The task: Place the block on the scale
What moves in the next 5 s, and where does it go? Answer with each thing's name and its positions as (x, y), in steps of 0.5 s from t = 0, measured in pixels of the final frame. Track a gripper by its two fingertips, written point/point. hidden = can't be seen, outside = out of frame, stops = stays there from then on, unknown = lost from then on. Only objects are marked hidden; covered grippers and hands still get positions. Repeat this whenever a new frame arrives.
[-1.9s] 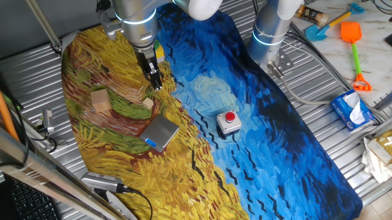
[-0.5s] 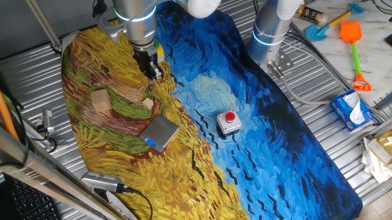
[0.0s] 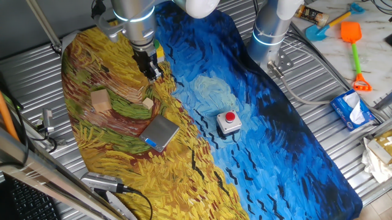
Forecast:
gripper: (152, 81)/(152, 81) (152, 81)/(152, 81) (152, 82)/(152, 82) (153, 83)/(152, 83) (156, 90)/(151, 87) (154, 94)/(143, 87) (149, 102)/(138, 94) stops

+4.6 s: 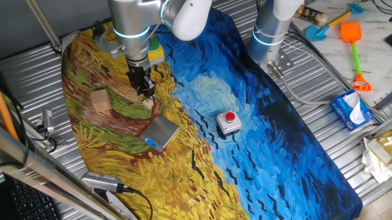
gripper: (148, 101)/(141, 95) (148, 101)/(141, 96) (148, 101)/(141, 95) (148, 101)/(141, 95) (149, 104)/(142, 98) (151, 104)/(141, 97) (150, 105)/(139, 98) (151, 107)/(140, 101) (152, 107)/(142, 101) (150, 106)/(145, 103) (151, 105)/(146, 102)

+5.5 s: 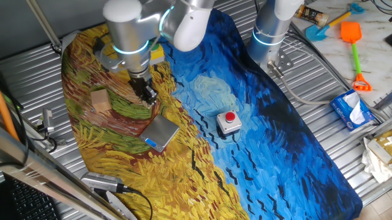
small wooden block: (148, 103) (144, 114) (143, 114) (142, 114) (142, 114) (144, 114) (146, 116) (156, 120) (160, 126) stops
gripper: (149, 107)/(144, 103) (146, 115)/(141, 111) (144, 117)/(140, 113) (144, 117)/(140, 113) (145, 116)/(140, 113) (145, 116)/(140, 113) (148, 118)/(143, 115) (159, 122)/(153, 119) (161, 130)/(156, 126) stops

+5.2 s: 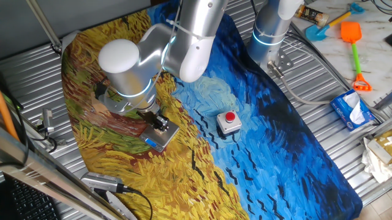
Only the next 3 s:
gripper: (162, 130)/(156, 127) (162, 131)/(154, 126) (166, 129)/(157, 124) (168, 119)/(160, 114) (163, 102)/(161, 101) (159, 100)/(159, 100) (162, 99)/(162, 99)

